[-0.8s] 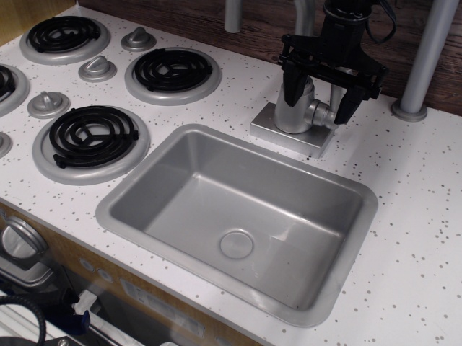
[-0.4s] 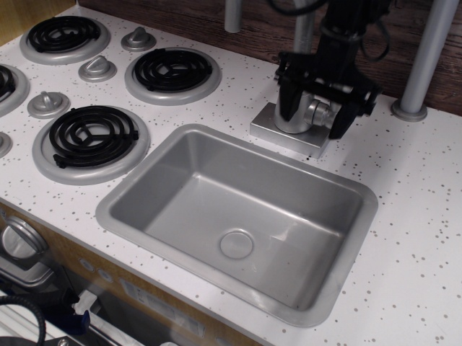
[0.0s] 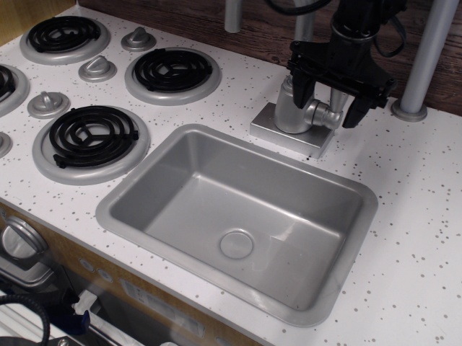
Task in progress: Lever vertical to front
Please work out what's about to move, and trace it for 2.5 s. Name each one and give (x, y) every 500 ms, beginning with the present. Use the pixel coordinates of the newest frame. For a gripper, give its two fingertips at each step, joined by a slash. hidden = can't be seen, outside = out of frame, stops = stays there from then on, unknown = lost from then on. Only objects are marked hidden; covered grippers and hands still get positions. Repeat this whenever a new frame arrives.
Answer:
silver faucet lever: (337, 99) (337, 99) (337, 99) (336, 102) (330, 115) (326, 123)
black robot gripper: (301, 108)/(347, 128) (314, 90)/(359, 110) (325, 81)/(361, 97) (329, 88)/(350, 97) (315, 112)/(337, 121) (309, 133)/(331, 140)

